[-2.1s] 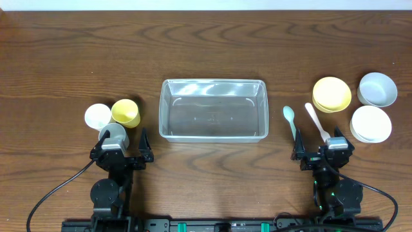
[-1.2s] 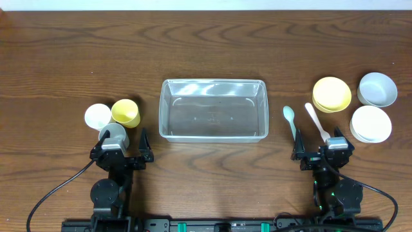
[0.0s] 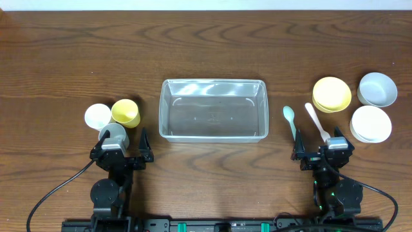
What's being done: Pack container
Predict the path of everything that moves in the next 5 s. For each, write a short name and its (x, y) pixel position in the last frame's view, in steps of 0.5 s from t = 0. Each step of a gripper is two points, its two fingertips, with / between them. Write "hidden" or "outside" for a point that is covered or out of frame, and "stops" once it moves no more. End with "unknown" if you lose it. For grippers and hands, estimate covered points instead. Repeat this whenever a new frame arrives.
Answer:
yellow cup: (126, 113) (126, 113) (126, 113) (126, 113) (126, 113) (126, 113) (126, 114) (127, 116) (146, 111) (165, 106) (183, 101)
robot's left gripper: (110, 132)/(143, 130) (111, 135)/(142, 131) (100, 127)/(134, 116) (104, 119)/(139, 109) (117, 110)/(148, 102) (126, 117)/(150, 111) (135, 114)/(140, 113) (137, 114)/(138, 113) (140, 96)/(141, 96) (188, 96)/(189, 96) (193, 103)/(194, 103)
robot's right gripper: (297, 130)/(333, 128) (296, 130)/(331, 128) (294, 131)/(329, 130) (294, 121)/(329, 122) (291, 123)/(325, 124) (291, 125)/(325, 126) stops

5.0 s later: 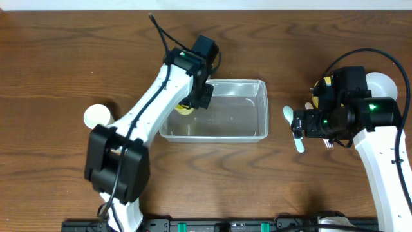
white cup: (99, 117) (99, 117) (99, 117) (99, 117) (99, 117) (99, 117) (100, 118) (101, 118) (100, 117) (122, 107) (155, 107)
robot's left gripper: (194, 103)/(194, 103) (185, 101)/(194, 104) (171, 96)/(195, 101) (84, 92)/(112, 82) (95, 113)/(118, 103) (107, 114)/(115, 111) (109, 113)/(115, 111) (111, 118)/(116, 116) (112, 115)/(112, 115) (123, 90)/(123, 90) (181, 110)/(182, 110)

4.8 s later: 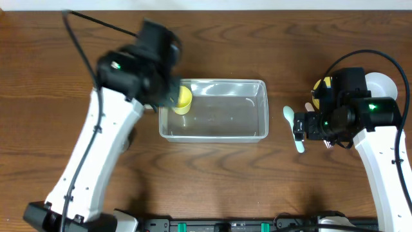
white cup: (145, 98) (169, 120) (173, 123) stops
grey cup: (114, 139) (114, 139) (114, 139) (114, 139) (114, 139) (114, 139) (114, 139) (114, 139) (114, 124) (133, 109) (164, 103)
robot's left gripper: (167, 98)/(168, 98) (184, 122)/(184, 123) (186, 128)/(186, 129) (177, 128)/(191, 131) (150, 101)/(172, 103) (110, 129)/(130, 119) (118, 140)/(132, 133) (125, 136)/(126, 135) (123, 133)/(124, 133) (166, 81)/(166, 81) (204, 93)/(205, 93)

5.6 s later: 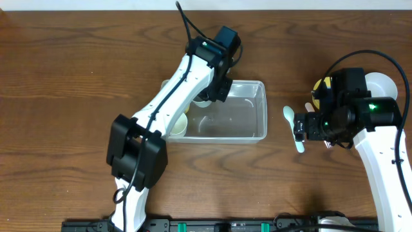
yellow bowl: (332, 95) (332, 95) (332, 95) (332, 95) (332, 95) (332, 95) (332, 95) (332, 95) (335, 96) (326, 84) (295, 75)
robot's left gripper: (212, 97)/(212, 97) (209, 96)/(212, 97) (204, 94)/(214, 98) (173, 80)/(200, 88) (103, 101)/(134, 96) (115, 135)/(144, 127) (117, 138)/(146, 130) stops
robot's right gripper: (294, 131)/(330, 132) (294, 131)/(330, 132) (295, 131)/(330, 132) (295, 131)/(331, 132) (318, 92)/(361, 94) (321, 70)/(358, 72) (309, 92)/(336, 94) (314, 95)/(325, 96) (319, 95)/(319, 95) (315, 82)/(315, 82) (257, 83)/(257, 83)

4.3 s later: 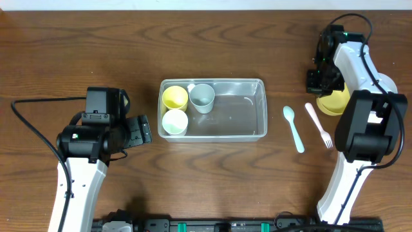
yellow bowl: (334, 97) (313, 65) (268, 89) (249, 103) (243, 111) (238, 116) (238, 115) (239, 115) (240, 114) (240, 113) (243, 110)
robot's right gripper: (318, 96)/(318, 96) (288, 68)/(288, 68) (235, 98)/(235, 98) (236, 112)/(236, 112) (230, 113)/(241, 103) (237, 110)/(237, 110) (245, 110)/(245, 110) (251, 103)/(251, 103) (248, 106)/(248, 106) (248, 108)/(248, 108) (251, 103)/(251, 103)

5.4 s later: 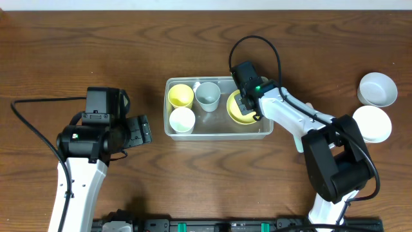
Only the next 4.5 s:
white bowl: (371, 124) (371, 124) (371, 124) (371, 124) (362, 117) (353, 110) (344, 103) (301, 102) (258, 101) (246, 104)
robot's right gripper: (254, 98)/(254, 98) (251, 93)/(259, 90) (337, 90)/(365, 98) (356, 110)/(377, 122) (345, 122)/(358, 130) (350, 125)/(351, 125) (324, 94)/(324, 94) (239, 101)/(239, 101) (233, 108)/(233, 108) (230, 111)/(243, 99)

